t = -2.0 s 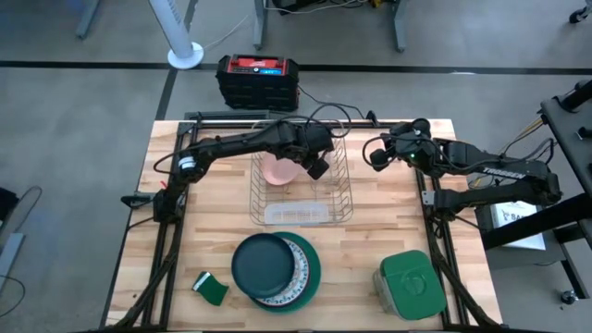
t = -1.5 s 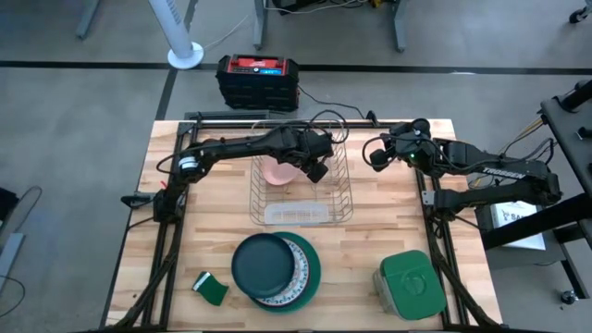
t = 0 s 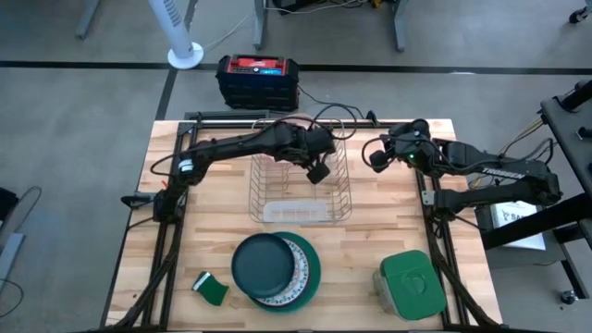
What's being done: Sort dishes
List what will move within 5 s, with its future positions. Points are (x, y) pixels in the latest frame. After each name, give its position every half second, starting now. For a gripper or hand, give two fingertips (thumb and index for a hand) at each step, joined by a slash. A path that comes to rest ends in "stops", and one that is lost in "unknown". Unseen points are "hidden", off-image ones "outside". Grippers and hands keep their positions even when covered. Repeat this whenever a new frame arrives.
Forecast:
pink plate: (298, 136) (325, 148) (314, 149) (290, 134) (280, 133) (276, 132) (275, 126) (267, 112) (265, 123) (265, 135) (265, 140)
robot's left gripper: (308, 154)/(309, 154) (327, 167)/(327, 167) (307, 170)/(307, 170) (283, 143)/(283, 143) (276, 161)/(276, 161) (270, 163)/(270, 163) (266, 154)/(266, 154) (249, 138)/(249, 138) (250, 148)/(250, 148) (249, 160)/(249, 160) (249, 165)/(249, 165)

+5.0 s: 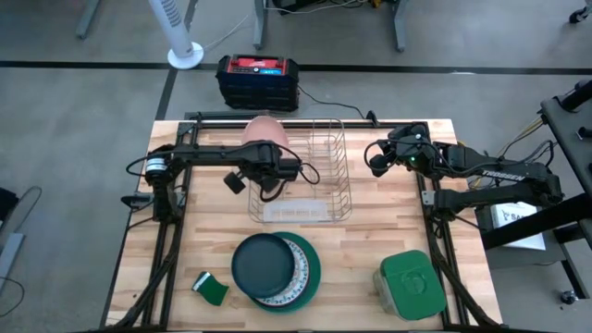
pink plate: (265, 140) (266, 142) (267, 145) (274, 149) (280, 159) (282, 165) stops
robot's left gripper: (249, 165)/(249, 165) (249, 168)/(249, 168) (250, 165)/(249, 167) (251, 160)/(248, 164) (253, 156)/(246, 164) (288, 152)/(284, 162) (300, 155)/(295, 165) (301, 143)/(295, 151) stops

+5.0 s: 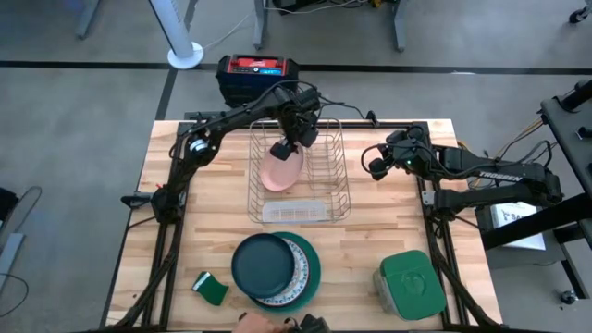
pink plate: (282, 166) (280, 168) (283, 168) (290, 149) (292, 121) (292, 115) (292, 117) (291, 122) (290, 126) (290, 130) (290, 132)
human hand: (280, 331)/(291, 325) (279, 331)/(290, 327) (277, 331)/(287, 326) (264, 331)/(273, 326) outside outside outside outside outside outside outside
robot's left gripper: (303, 147)/(298, 153) (302, 148)/(299, 151) (299, 144)/(299, 145) (297, 125)/(297, 125) (290, 92)/(290, 92) (283, 94)/(283, 94) (275, 102)/(275, 102) (272, 106)/(272, 106) (274, 110)/(274, 110) (278, 114)/(278, 114) (280, 115)/(281, 117)

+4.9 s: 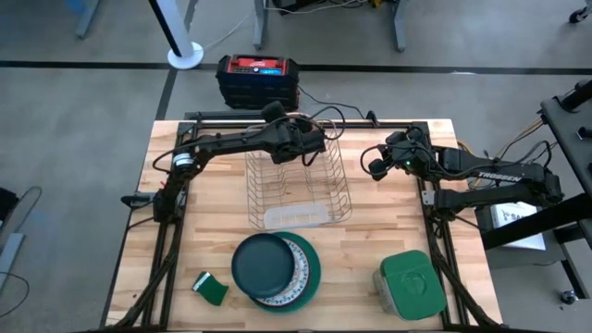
pink plate: (290, 132) (290, 133) (290, 135) (287, 138) (287, 139) (290, 143) stops
robot's left gripper: (280, 115)/(281, 117) (279, 113)/(281, 119) (278, 109)/(282, 117) (285, 116)/(289, 125) (285, 109)/(290, 123) (285, 103)/(290, 118) (273, 116)/(280, 132) (260, 165)/(262, 174) (257, 182)/(257, 183) stops

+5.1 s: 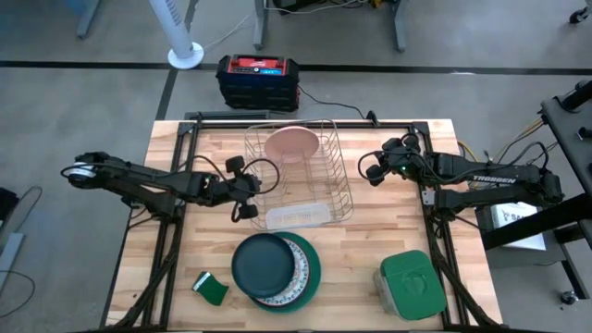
robot's left gripper: (261, 183)/(261, 183) (259, 177)/(259, 177) (253, 165)/(253, 165) (256, 154)/(256, 154) (253, 178)/(253, 178) (249, 168)/(249, 168) (252, 161)/(252, 161) (262, 183)/(262, 183) (248, 220)/(248, 220) (235, 237)/(235, 237) (235, 247)/(235, 249)
robot's right gripper: (374, 153)/(374, 153) (374, 153)/(374, 153) (374, 153)/(374, 153) (374, 154)/(374, 154) (375, 155)/(375, 155) (375, 155)/(375, 155) (376, 155)/(376, 155) (377, 156)/(377, 156) (366, 172)/(366, 172) (365, 199)/(365, 199) (360, 203)/(360, 203)

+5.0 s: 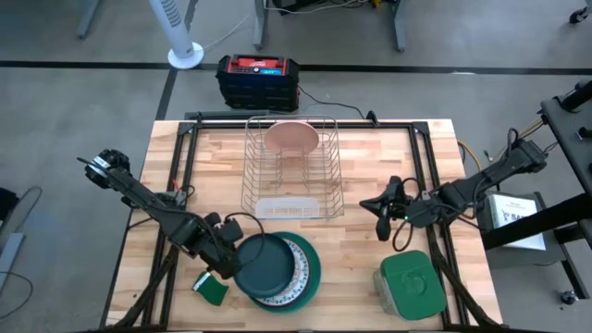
dark teal plate: (263, 265) (263, 265) (264, 265) (258, 267) (259, 268) (261, 275) (265, 272) (270, 268) (272, 264) (273, 254) (277, 188)
robot's left gripper: (235, 247)/(235, 249) (235, 243)/(240, 250) (233, 245)/(239, 252) (238, 247)/(244, 255) (238, 249)/(241, 253) (244, 249)/(244, 250) (252, 242)/(252, 242) (256, 237)/(256, 237) (258, 233)/(258, 234) (262, 224)/(262, 224) (254, 171)/(254, 171)

